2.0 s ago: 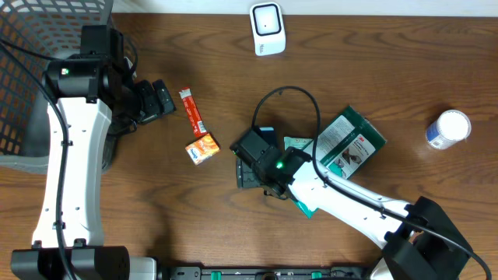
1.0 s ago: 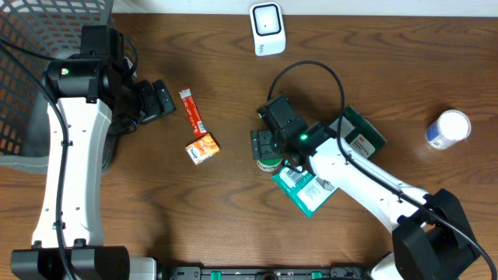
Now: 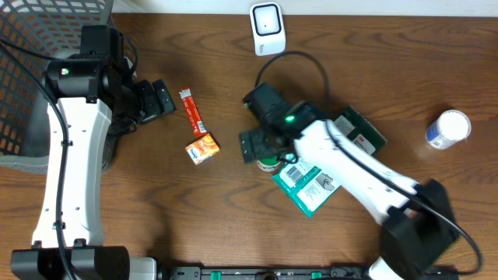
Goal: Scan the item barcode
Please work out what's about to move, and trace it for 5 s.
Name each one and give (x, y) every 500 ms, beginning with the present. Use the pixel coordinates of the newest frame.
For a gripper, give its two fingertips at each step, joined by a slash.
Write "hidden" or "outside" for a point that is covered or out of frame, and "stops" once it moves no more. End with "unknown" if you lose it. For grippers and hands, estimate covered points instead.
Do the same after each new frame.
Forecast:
small jar with green lid: (269, 159) hidden hidden (253, 141) (253, 141) (253, 141) (253, 141) (253, 141) (253, 140) (255, 137) (260, 134)
robot's right gripper: (247, 151)/(283, 144) (256, 160)/(279, 153) (246, 146)/(262, 130) (251, 148)/(259, 112) (233, 106)/(268, 79) (238, 115)/(272, 112) (235, 138)/(271, 136) (240, 141)/(266, 134) (248, 137)/(269, 123) (244, 125)/(275, 105) (241, 116)/(278, 109)

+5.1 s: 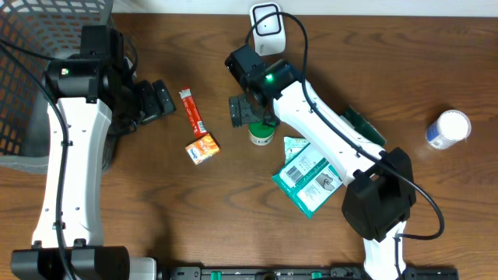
small jar with green lid: (261, 133) (261, 133) (261, 133) (261, 130) (261, 122) (264, 86) (266, 23) hidden hidden hidden hidden
robot's right gripper: (240, 117)/(278, 113) (245, 132)/(279, 132) (250, 132)/(275, 131) (251, 131)/(272, 128) (248, 122)/(270, 114) (250, 95)/(273, 85) (268, 13)/(294, 6) outside outside (257, 9)/outside (257, 12)/outside

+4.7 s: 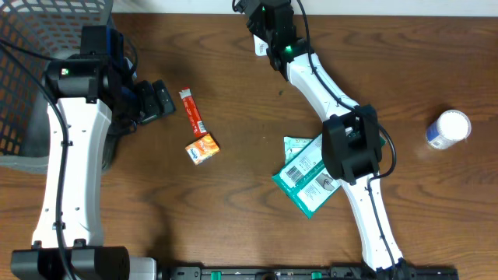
small jar with green lid: hidden hidden hidden hidden (402, 68) (410, 97) (413, 110) (413, 110) (422, 115) (437, 122) (448, 128)
white bottle with blue label: (448, 129) (448, 129) (448, 129) (448, 129) hidden (448, 129) (448, 129) hidden hidden hidden (474, 144)
robot's right gripper: (257, 11)/outside (257, 10)/outside (263, 1)/outside (344, 1)/outside (404, 69)/(429, 72) (403, 100)/(425, 104) (399, 97)/(437, 106) (384, 90)/(393, 93) (401, 113)/(405, 114) (419, 122)/(428, 125) (389, 82)/(418, 100)

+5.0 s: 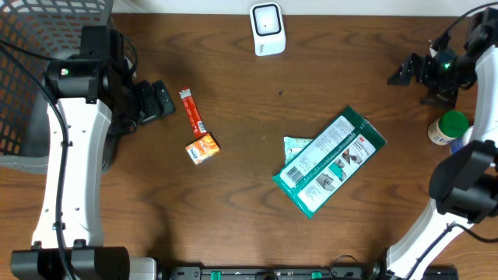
robot's left gripper: (129, 129)/(168, 109) (131, 115)/(166, 91) (152, 113)/(186, 89) (232, 117)/(268, 114) (279, 125)/(292, 128) (293, 146)/(305, 151) (290, 153)/(302, 158) stops
robot's right gripper: (389, 82)/(418, 100) (384, 98)/(402, 111) (396, 100)/(420, 115) (355, 148)/(378, 163) (338, 162)/(359, 178) (336, 166)/(354, 181) (331, 161)/(349, 176) (325, 163)/(339, 173) (325, 164)/(335, 171) (318, 166)/(329, 171) (320, 167)/(320, 167)

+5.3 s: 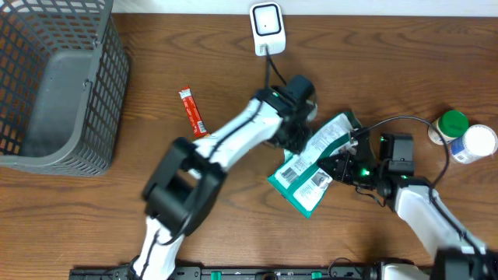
large green and white 3M packet: (319, 163) (308, 154) (303, 143) (315, 144) (360, 83) (296, 22) (224, 45) (226, 33) (241, 22) (235, 16) (233, 4)
robot's left gripper: (287, 139)/(302, 146) (221, 99)/(243, 98) (182, 108)/(205, 105) (175, 106)/(198, 101) (133, 86)/(165, 75) (103, 91)/(139, 74) stops
robot's right gripper: (319, 162)/(320, 162) (311, 159)/(311, 158) (306, 148)/(306, 148) (312, 162)/(312, 162) (357, 101)/(358, 101) (287, 75)/(287, 75) (234, 57)/(234, 57) (228, 44)/(228, 44) (248, 26)/(248, 26) (244, 18)/(244, 18) (248, 10)/(248, 9)

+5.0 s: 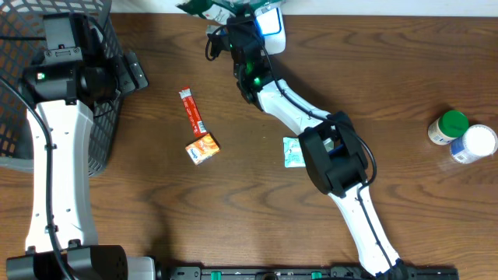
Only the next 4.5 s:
large green and white 3M packet: (233, 4) (249, 7) (275, 16) (341, 53) (376, 99) (357, 127) (356, 127) (356, 127) (370, 130) (391, 135)
robot's right gripper: (248, 10)/(248, 9) (252, 20)/(252, 20) (264, 13)/(264, 13) (345, 69)/(345, 69) (381, 108)/(381, 108) (385, 117)/(417, 104) (315, 124)/(334, 114) (311, 129)/(311, 129) (368, 142)/(368, 142) (368, 129)/(371, 129)

